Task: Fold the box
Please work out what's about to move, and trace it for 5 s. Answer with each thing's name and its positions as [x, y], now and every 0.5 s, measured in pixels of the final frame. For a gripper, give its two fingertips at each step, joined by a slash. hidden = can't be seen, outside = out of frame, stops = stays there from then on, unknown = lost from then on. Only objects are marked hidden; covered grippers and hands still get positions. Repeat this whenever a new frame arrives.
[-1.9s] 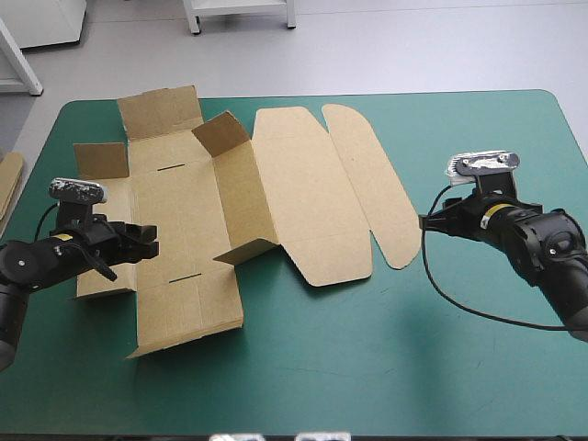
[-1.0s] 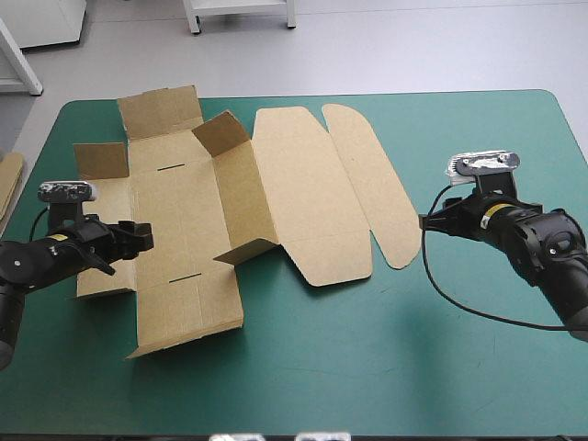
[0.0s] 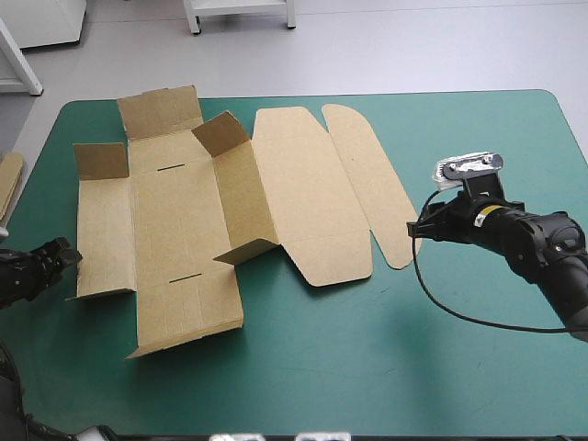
brown cardboard box: [243, 210] [243, 210] [245, 209] [253, 211] [273, 223] [288, 256] [286, 271] [310, 292] [314, 299] [303, 295] [301, 283]
left gripper: [70, 245]/[81, 257] [90, 239]/[81, 258] [108, 236]/[101, 247] [126, 230]/[122, 236] [150, 205]/[145, 209] [182, 165]/[177, 162] [210, 159]/[207, 152] [264, 178]/[263, 171] [268, 198]/[267, 189] [262, 199]/[261, 190] [261, 185]/[260, 176]
right gripper: [423, 224]/[429, 206] [423, 224]/[429, 205] [423, 223]/[429, 204] [423, 221]/[429, 203] [423, 221]/[430, 203] [425, 222]/[432, 204] [451, 216]/[459, 195] [479, 218]/[488, 201] [490, 211]/[500, 194] [487, 188]/[497, 169] [480, 161]/[491, 140]

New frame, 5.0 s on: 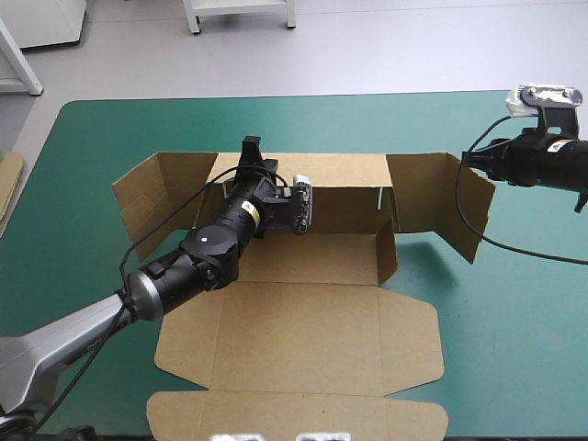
brown cardboard box: [300, 283] [306, 283] [304, 282] [302, 281] [298, 282] [295, 285] [292, 288] stops
right gripper: [481, 162]/[492, 141] [463, 152]/[475, 132] [445, 150]/[453, 135] [427, 149]/[431, 140] [422, 157]/[426, 149] [417, 174]/[424, 164] [410, 195]/[420, 183] [403, 215]/[415, 202] [395, 222]/[407, 209] [380, 230]/[399, 212] [367, 226]/[393, 205]

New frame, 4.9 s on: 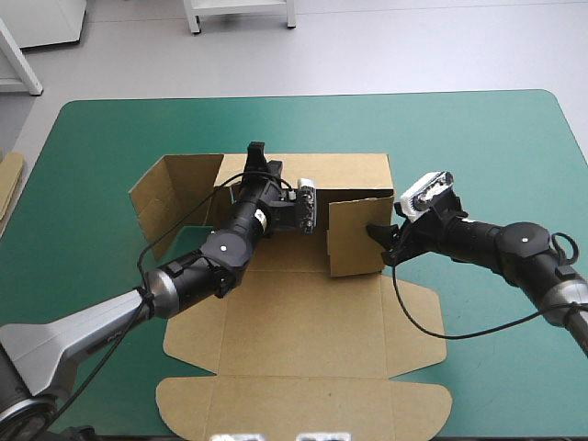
brown cardboard box: [289, 289] [289, 287] [289, 286] [303, 295] [321, 307] [321, 308] [320, 308] [314, 306] [340, 300] [358, 294] [353, 287]
left gripper: [268, 185]/[267, 175] [267, 184]/[267, 175] [267, 184]/[266, 175] [299, 201]/[297, 181] [340, 222]/[337, 188] [249, 151]/[259, 135] [74, 92]/[119, 108] [25, 169]/[69, 174] [39, 190]/[82, 194] [44, 196]/[87, 199] [45, 200]/[89, 203]
right gripper: [367, 229]/[394, 206] [370, 215]/[390, 200] [372, 201]/[387, 195] [372, 199]/[384, 195] [370, 200]/[382, 196] [371, 200]/[382, 197] [372, 200]/[383, 197] [374, 199]/[385, 195] [398, 186]/[408, 183] [411, 174]/[420, 171] [396, 163]/[409, 160]

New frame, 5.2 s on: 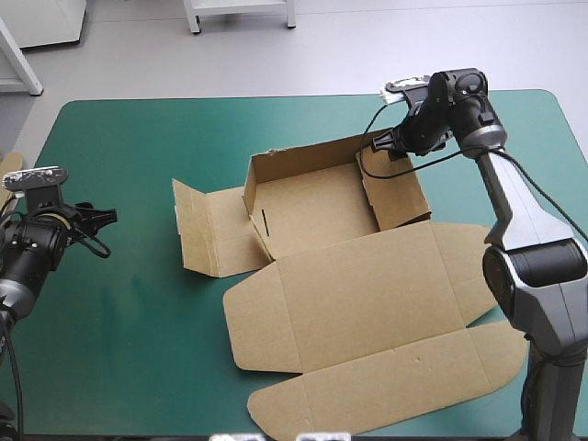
brown cardboard box: [352, 283] [349, 277] [349, 277] [349, 277] [359, 251] [350, 242] [337, 236] [349, 239] [372, 239] stops
left gripper: [47, 201]/[90, 204] [47, 201]/[90, 204] [47, 202]/[90, 206] [47, 202]/[90, 206] [51, 201]/[93, 204] [91, 207]/[120, 210] [140, 214]/[151, 218] [201, 196]/[205, 200] [248, 175]/[250, 181] [265, 152]/[266, 160] [269, 141]/[270, 149]
right gripper: [390, 158]/[407, 152] [408, 136]/[425, 131] [391, 175]/[410, 168] [396, 184]/[408, 179] [420, 152]/[429, 149] [423, 139]/[432, 136] [422, 132]/[431, 128] [424, 132]/[433, 128] [428, 133]/[438, 129] stops

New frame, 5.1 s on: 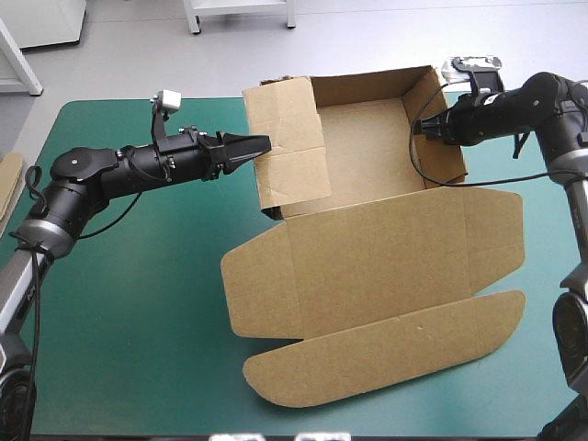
brown cardboard box: [370, 235] [343, 241] [338, 245] [326, 251] [324, 258] [325, 263] stops
left gripper: [269, 140]/[270, 148] [269, 148]/[267, 155] [265, 154]/[252, 159] [252, 158]/[243, 161] [253, 165]/[244, 167] [258, 170]/[250, 172] [261, 171]/[252, 172] [263, 172]/[254, 173] [264, 150]/[249, 162] [224, 150]/[236, 161] [97, 220]/[141, 234]
right gripper: [429, 134]/[438, 130] [405, 142]/[415, 139] [400, 146]/[409, 144] [391, 158]/[400, 156] [389, 168]/[398, 166] [389, 176]/[398, 174] [388, 176]/[398, 174] [388, 177]/[399, 174] [394, 169]/[412, 164] [404, 160]/[426, 154] [395, 162]/[417, 156]

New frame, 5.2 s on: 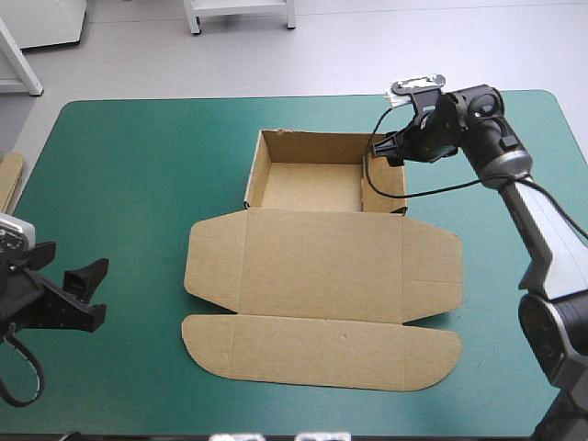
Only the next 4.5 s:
brown cardboard box: [323, 263] [331, 265] [395, 266] [504, 253] [528, 257] stops
left gripper: [54, 244]/[107, 261] [58, 240]/[111, 256] [100, 219]/[148, 235] [117, 209]/[163, 226] [120, 207]/[164, 225] [114, 203]/[158, 219] [96, 197]/[141, 210] [71, 210]/[119, 219] [52, 243]/[104, 249] [81, 280]/[122, 285]
right gripper: [390, 164]/[413, 157] [390, 181]/[402, 176] [449, 173]/[459, 171] [573, 171]/[579, 170] [586, 180]/[586, 177] [582, 169]/[586, 163] [544, 148]/[559, 136] [442, 176]/[452, 148] [426, 240]/[453, 220] [441, 297]/[461, 287]

